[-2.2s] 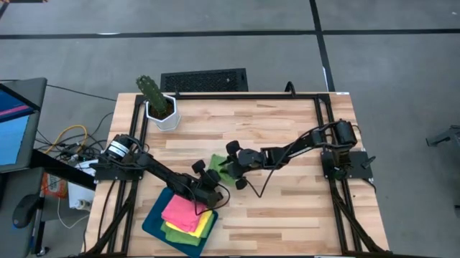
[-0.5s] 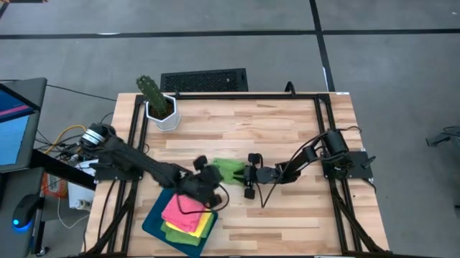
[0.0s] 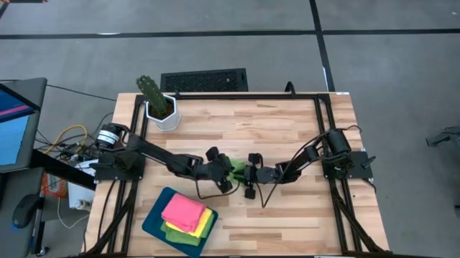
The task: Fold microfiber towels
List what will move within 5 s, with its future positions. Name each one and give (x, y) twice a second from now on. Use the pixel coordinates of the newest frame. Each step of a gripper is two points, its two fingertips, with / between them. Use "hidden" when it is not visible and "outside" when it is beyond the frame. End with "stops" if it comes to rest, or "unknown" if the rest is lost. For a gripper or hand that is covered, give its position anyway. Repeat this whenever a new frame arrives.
green microfiber towel: (227, 171) (228, 172) (228, 173) (228, 173) (228, 173) (228, 173) (228, 173) (229, 173) (229, 173) (207, 172) (191, 185)
robot's left gripper: (235, 169)/(235, 169) (224, 172)/(224, 172) (222, 179)/(222, 179) (224, 168)/(224, 168) (220, 167)/(220, 167) (224, 170)/(224, 170) (224, 170)/(224, 170) (225, 171)/(225, 171) (224, 164)/(224, 164) (186, 157)/(186, 157) (167, 155)/(167, 155)
robot's right gripper: (234, 178)/(235, 173) (233, 176)/(233, 171) (232, 176)/(233, 171) (232, 171)/(233, 166) (236, 170)/(237, 166) (251, 177)/(256, 172) (237, 174)/(245, 170) (240, 174)/(244, 171) (242, 172)/(242, 172) (221, 170)/(221, 169) (186, 188)/(186, 187)

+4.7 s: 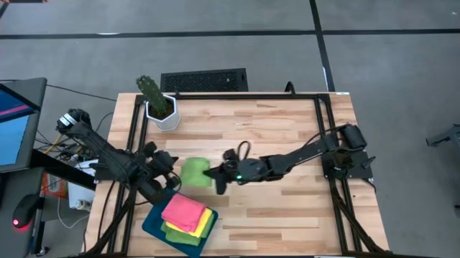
green microfiber towel: (196, 172) (188, 194) (183, 211) (186, 210) (186, 209) (186, 209) (187, 209) (188, 209) (189, 211) (189, 213) (190, 215)
robot's left gripper: (179, 158)/(179, 158) (162, 154)/(162, 154) (179, 181)/(179, 181) (182, 208)/(182, 208) (182, 211)/(182, 211) (182, 211)/(182, 211) (183, 212)/(183, 212) (184, 217)/(184, 217) (185, 196)/(185, 196) (189, 200)/(189, 200) (190, 200)/(190, 200)
robot's right gripper: (206, 172)/(206, 171) (180, 196)/(180, 195) (194, 215)/(195, 213) (198, 215)/(201, 211) (198, 212)/(203, 206) (196, 213)/(200, 206) (194, 212)/(196, 208) (198, 215)/(200, 211) (199, 217)/(200, 213) (191, 214)/(193, 210) (191, 216)/(192, 212)

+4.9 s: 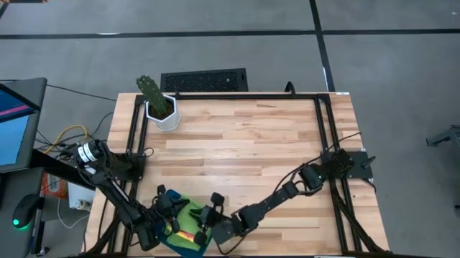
robot's left gripper: (190, 201)/(190, 201) (190, 200)/(190, 200) (182, 196)/(182, 196) (161, 159)/(161, 159) (161, 161)/(161, 161) (159, 168)/(159, 168) (105, 212)/(105, 212) (118, 215)/(118, 215) (132, 214)/(132, 214) (146, 206)/(146, 206) (166, 188)/(166, 188)
robot's right gripper: (189, 213)/(191, 210) (193, 216)/(194, 213) (201, 213)/(202, 209) (262, 154)/(264, 151) (287, 137)/(288, 134) (304, 120)/(305, 118) (298, 123)/(300, 121) (292, 126)/(293, 124) (293, 122)/(294, 120) stops

